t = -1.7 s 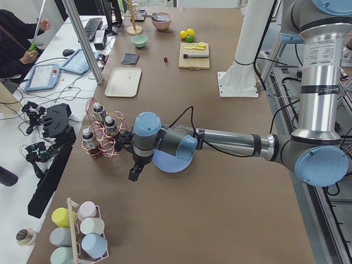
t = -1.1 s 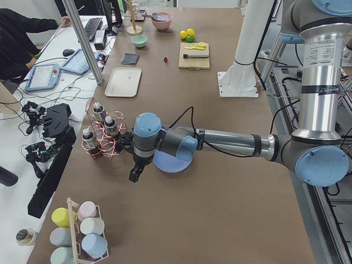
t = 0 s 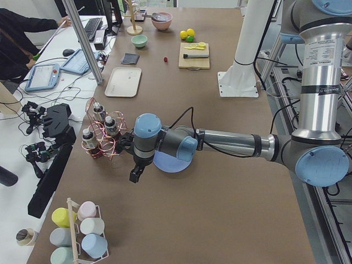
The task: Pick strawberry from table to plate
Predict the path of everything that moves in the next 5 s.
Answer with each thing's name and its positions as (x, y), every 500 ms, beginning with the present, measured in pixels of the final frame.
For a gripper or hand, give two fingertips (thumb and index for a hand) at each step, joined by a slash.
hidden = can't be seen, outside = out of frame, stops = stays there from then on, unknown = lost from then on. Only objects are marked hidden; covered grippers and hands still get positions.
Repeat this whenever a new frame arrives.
blue plate: (173, 155) (173, 155) (173, 155) (173, 155) (173, 155) (173, 155) (173, 154) (173, 154) (172, 151) (171, 148) (171, 145)
hand on the left: (33, 57)/(36, 61) (33, 58)/(35, 61) (33, 59)/(35, 62) (32, 62)/(34, 64) (32, 65)/(33, 67) (32, 65)/(33, 67) (31, 67)/(32, 68) (29, 69)/(31, 71) stops
robot's left gripper: (136, 180)/(147, 164) (136, 181)/(147, 165) (136, 182)/(147, 165) (136, 181)/(147, 165) (135, 182)/(146, 166) (135, 185)/(146, 169) (137, 185)/(145, 168) (149, 179)/(154, 163) (157, 175)/(161, 161) (161, 168)/(161, 167) (162, 166)/(162, 165)
robot's right gripper: (169, 1)/outside (169, 1)/outside (169, 1)/outside (169, 1)/outside (169, 0)/outside (168, 1)/outside (165, 5)/(164, 1) (163, 10)/(163, 6) (162, 12)/(162, 8) stops

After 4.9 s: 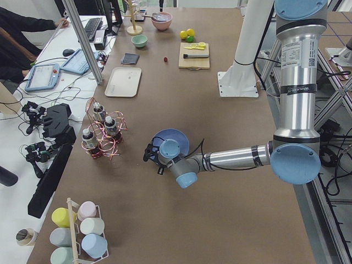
blue plate: (171, 145) (171, 145) (171, 145) (171, 145) (172, 144) (171, 139) (166, 122) (167, 105) (173, 89) (178, 78) (181, 80)
robot's left gripper: (162, 166)/(162, 166) (163, 165)/(164, 162) (160, 168)/(164, 157) (160, 167)/(163, 159) (162, 166)/(165, 159) (165, 161)/(165, 160) (162, 143)/(162, 142) (159, 117)/(159, 116) (170, 94)/(170, 93) (180, 88)/(180, 87) (183, 90)/(183, 90)
robot's right gripper: (162, 12)/(162, 8) (161, 12)/(162, 8) (161, 12)/(162, 8) (161, 12)/(162, 8) (161, 12)/(162, 8) (161, 12)/(162, 8) (159, 15)/(160, 11) (159, 25)/(160, 21) (160, 40)/(161, 35) (165, 53)/(166, 47) (165, 60)/(166, 54)

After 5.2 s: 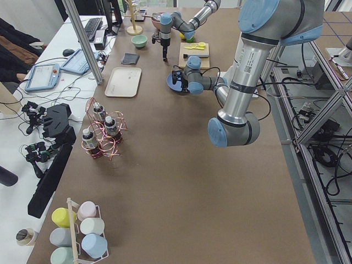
red strawberry: (166, 59) (165, 59) (165, 59) (167, 61) (169, 64) (181, 74) (183, 77) (184, 79) stops
robot's left gripper: (182, 91)/(182, 90) (180, 95)/(179, 84) (172, 95)/(172, 83) (154, 99)/(156, 87) (146, 108)/(150, 95) (143, 117)/(146, 104) (141, 131)/(146, 117) (142, 135)/(147, 121) (142, 135)/(147, 122) (143, 140)/(147, 126) (139, 167)/(146, 151)
robot's right gripper: (165, 61)/(165, 55) (165, 62)/(166, 57) (165, 61)/(165, 59) (162, 58)/(163, 55) (169, 66)/(169, 64) (181, 76)/(181, 74) (185, 80)/(185, 78) (185, 82)/(184, 80) (184, 83)/(184, 78) (181, 67)/(181, 60) (171, 37)/(170, 30)

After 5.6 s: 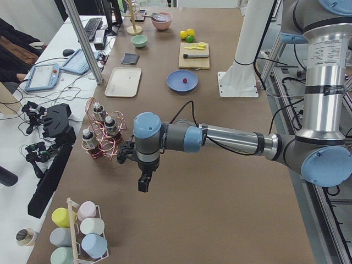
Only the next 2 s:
robot's right gripper: (170, 8)/(169, 3) (173, 3)/outside stops

